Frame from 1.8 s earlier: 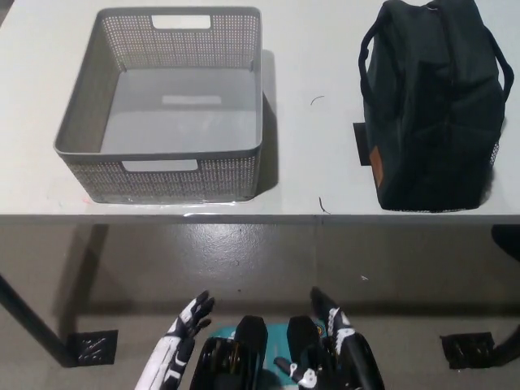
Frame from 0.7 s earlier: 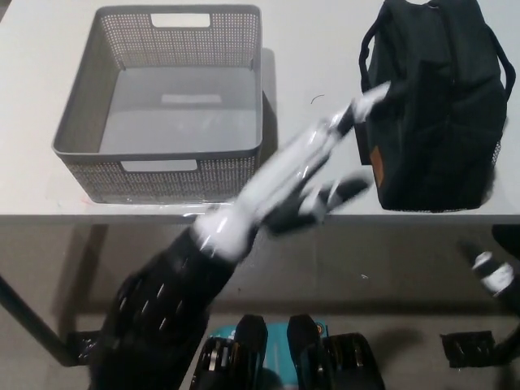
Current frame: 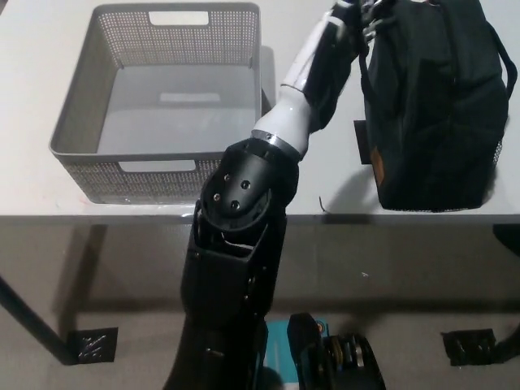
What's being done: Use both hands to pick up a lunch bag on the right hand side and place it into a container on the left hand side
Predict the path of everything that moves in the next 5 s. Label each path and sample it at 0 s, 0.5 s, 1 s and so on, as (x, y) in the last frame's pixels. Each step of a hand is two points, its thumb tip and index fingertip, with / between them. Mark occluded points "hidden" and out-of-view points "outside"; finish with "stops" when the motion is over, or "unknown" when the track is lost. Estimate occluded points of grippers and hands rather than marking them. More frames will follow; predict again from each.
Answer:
dark green lunch bag: (435, 104) (435, 104) (435, 104) (435, 104) (435, 104) (419, 95) (402, 92) (391, 100) (375, 87) (368, 48) (359, 13)
left hand: (356, 0)/(386, 0) (353, 21)/(377, 26) (353, 55)/(367, 66) (352, 90)/(357, 103) (340, 100)/(342, 114) (364, 72)/(362, 88) (378, 62)/(370, 75) (378, 77)/(363, 83) (361, 59)/(347, 64) (357, 11)/(345, 12) (337, 0)/(328, 0)
right hand: outside outside outside (491, 118)/(518, 86) (492, 124)/(518, 93) (448, 102)/(484, 75) (412, 93)/(448, 69) (397, 103)/(426, 80) (374, 79)/(405, 59) (369, 17)/(408, 11) (379, 0)/(420, 0)

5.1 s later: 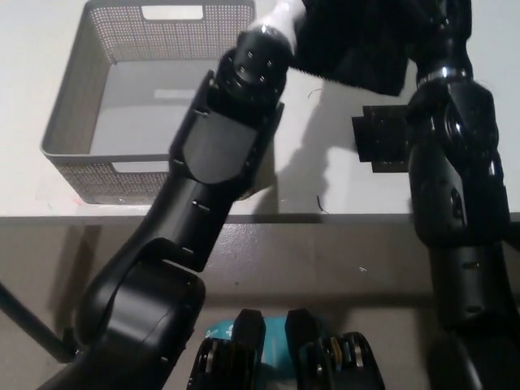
dark green lunch bag: (357, 7) (295, 3) (244, 5) (218, 11) (169, 23) (136, 41) (156, 64) (158, 76) (164, 76) stops
left hand: (331, 0)/(323, 0) (250, 0)/(240, 0) (192, 0)/(180, 0) (167, 0)/(154, 0) (115, 0)/(104, 0) (71, 0)/(65, 0) (67, 51)/(73, 29) (67, 120)/(72, 91) (80, 195)/(93, 164) (94, 331)/(154, 238) (138, 338)/(177, 287)
right hand: (382, 0)/(422, 0) (312, 0)/(344, 0) (256, 0)/(286, 0) (213, 0)/(256, 0) (145, 3)/(191, 0) (101, 28)/(142, 0) (180, 80)/(196, 33) (279, 145)/(288, 92) (320, 219)/(345, 136) (306, 324)/(328, 202) (311, 345)/(330, 279)

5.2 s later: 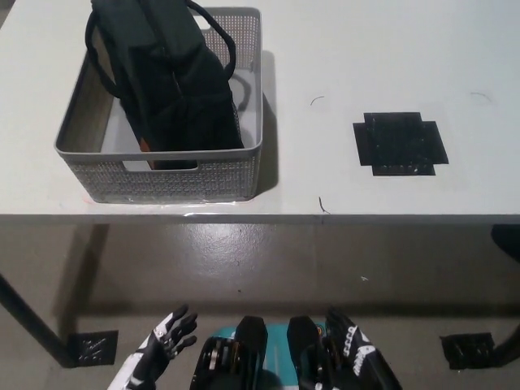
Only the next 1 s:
left hand: (156, 341)/(186, 307) (169, 311)/(196, 281) (171, 329)/(193, 297)
right hand: (313, 353)/(331, 310) (318, 322)/(353, 259) (322, 335)/(357, 274)

